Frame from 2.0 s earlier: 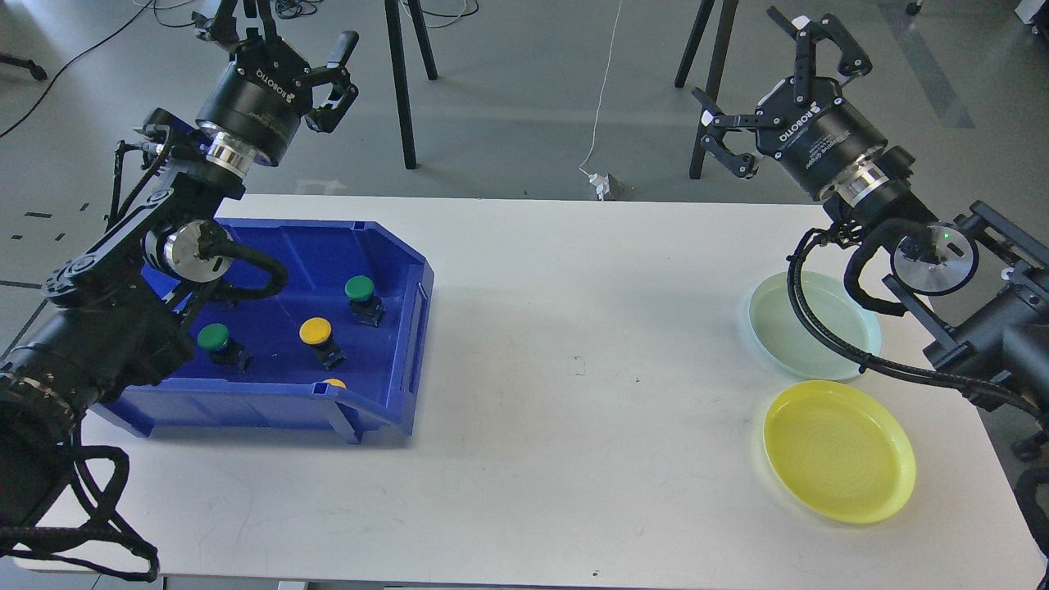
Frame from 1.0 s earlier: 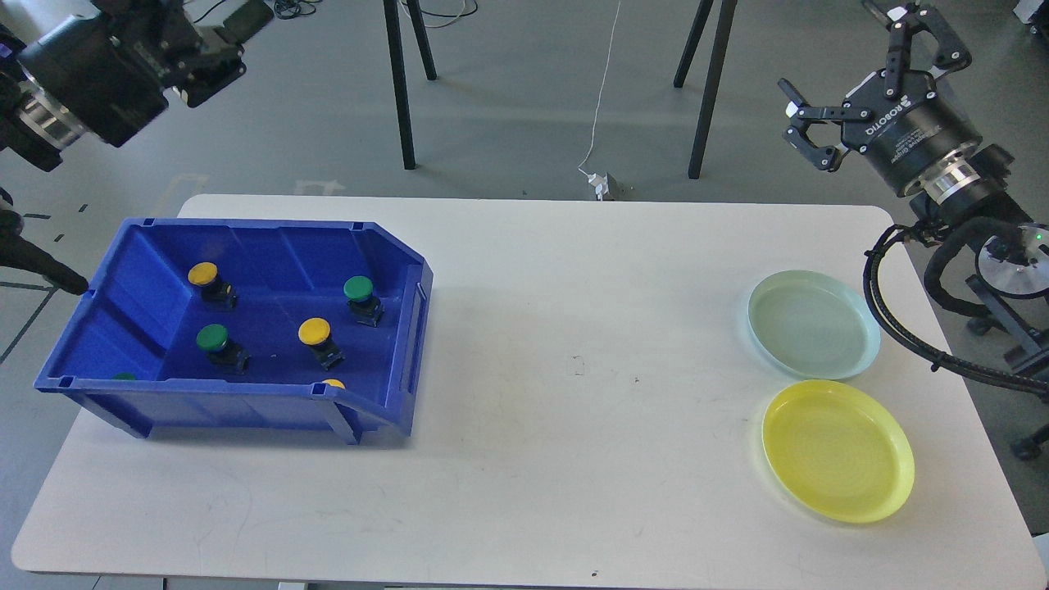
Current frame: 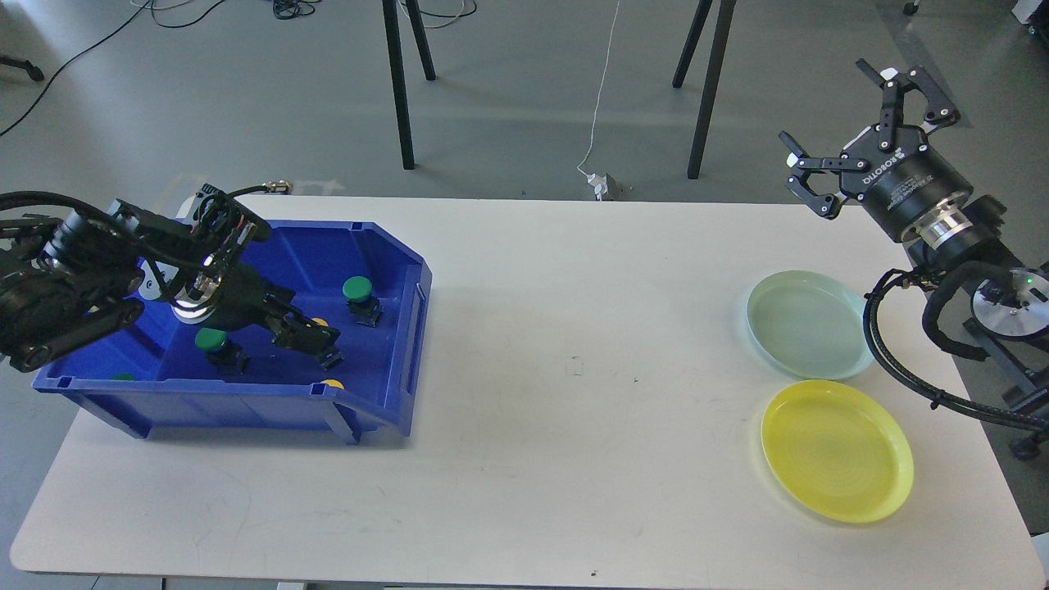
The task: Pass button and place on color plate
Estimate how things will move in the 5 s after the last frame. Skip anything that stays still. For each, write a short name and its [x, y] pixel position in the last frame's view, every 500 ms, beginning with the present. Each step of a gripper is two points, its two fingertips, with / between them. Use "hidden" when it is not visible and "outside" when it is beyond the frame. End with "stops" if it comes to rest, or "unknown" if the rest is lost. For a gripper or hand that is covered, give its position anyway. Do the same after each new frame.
yellow push button: [321, 343] [321, 343] [323, 343] [314, 332] [352, 279] [470, 240] [588, 200] [590, 200] [590, 200] [591, 201] [651, 194]
robot's left gripper: [323, 335]/[280, 301] [328, 348]/[285, 315] [329, 340]/[301, 319] [315, 331]/[313, 330] [310, 186]/[307, 186] [559, 175]/[557, 177] [566, 189]/[563, 191] [567, 192]/[564, 193] [566, 193]/[564, 195] [569, 192]/[561, 196] [559, 144]/[534, 174]
robot's right gripper: [858, 64]/[786, 130] [858, 74]/[787, 139] [865, 83]/[795, 147] [869, 87]/[799, 150] [925, 79]/[845, 143] [780, 220]/[733, 301] [709, 178]/[667, 262] [630, 176]/[598, 257] [588, 187]/[574, 226] [583, 198]/[582, 200] [650, 190]/[650, 191]

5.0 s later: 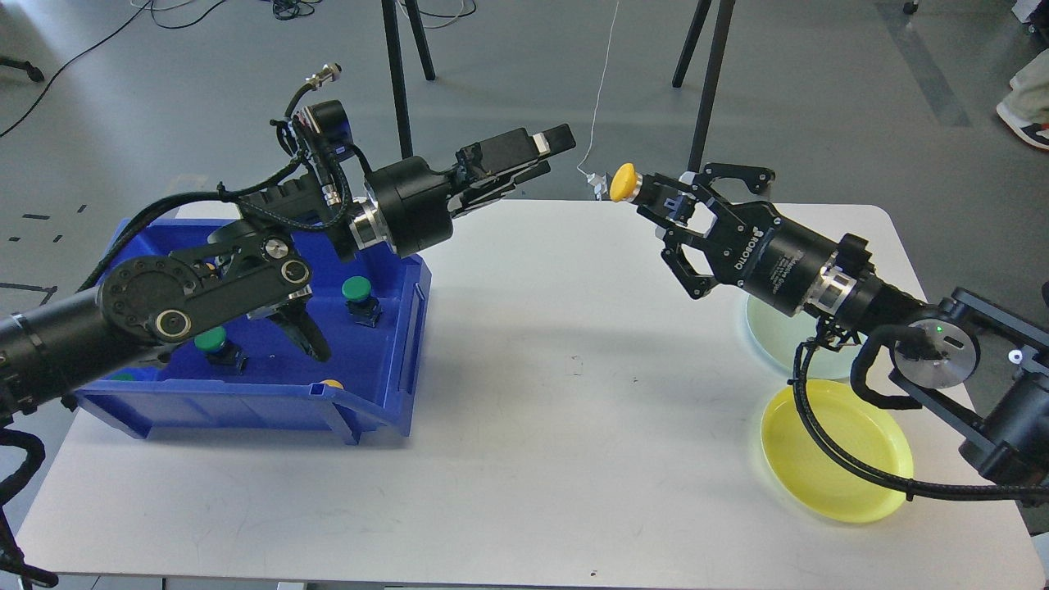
yellow push button: [652, 193] [912, 390] [887, 450] stops
green push button: [221, 347] [221, 347] [221, 347] [221, 347] [221, 347] [221, 347] [223, 346] [255, 286] [425, 217] [533, 188] [534, 188]
robot's left gripper: [558, 143]/[533, 173] [396, 131]/[363, 145] [241, 247]/[186, 226] [234, 335]/[183, 312] [230, 338]/[179, 314] [233, 347]/[185, 325] [210, 340]/[206, 338] [220, 288]/[217, 287] [464, 217]/[461, 219] [508, 190]/[506, 194] [512, 191]/[510, 196]
robot's right gripper: [655, 191]/[655, 191] [909, 375]/[908, 377] [942, 418]/[912, 485] [987, 289]/[930, 353] [977, 285]/[916, 348] [976, 290]/[916, 352] [975, 294]/[915, 356] [977, 292]/[917, 354] [874, 144]/[823, 220] [584, 163]/[577, 235] [553, 143]/[541, 217]

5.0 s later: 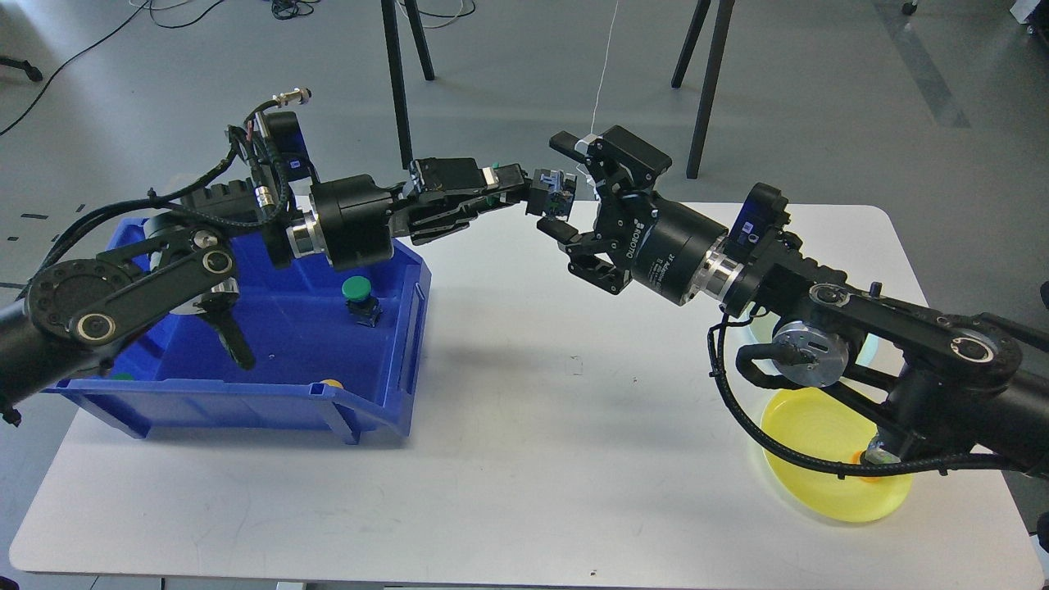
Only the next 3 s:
green push button: [534, 188] [534, 185] [534, 187] [705, 215] [811, 304] [835, 305] [810, 305]
robot's left gripper: [512, 191]/[510, 196] [513, 190]/[510, 195] [508, 165]/[494, 206] [505, 162]/[491, 204] [510, 163]/[496, 206] [480, 131]/[474, 184] [227, 67]/[280, 135]
robot's right gripper: [553, 143]/[540, 217] [536, 166]/[535, 179] [539, 173]/[539, 174] [765, 208]/[765, 208] [851, 303]/[847, 323] [862, 262]/[842, 320] [820, 94]/[773, 169]

